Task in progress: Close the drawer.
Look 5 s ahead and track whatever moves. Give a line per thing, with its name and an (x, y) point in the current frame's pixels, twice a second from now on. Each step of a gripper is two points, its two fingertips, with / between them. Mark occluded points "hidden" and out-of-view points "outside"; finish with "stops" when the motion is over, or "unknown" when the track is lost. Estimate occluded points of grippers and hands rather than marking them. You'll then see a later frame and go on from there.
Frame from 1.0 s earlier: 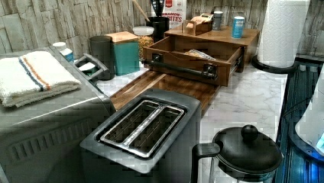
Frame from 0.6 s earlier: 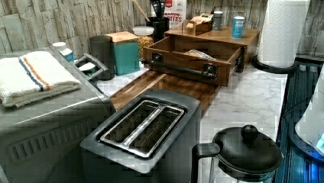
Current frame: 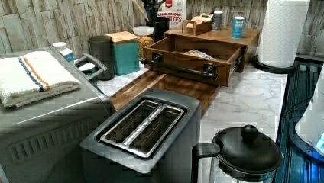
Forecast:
wooden drawer with black handle: (194, 59) (194, 59) (194, 59) (194, 59) (194, 59) (195, 58) (199, 55) (207, 48) (210, 46) stops
robot gripper: (153, 26)/(151, 24) (156, 41)/(154, 39) (158, 57)/(156, 55) (164, 73)/(162, 71) (169, 84)/(168, 82) (172, 84)/(171, 82) (178, 72)/(177, 70) (189, 62)/(188, 60) (193, 58)/(191, 57) stops

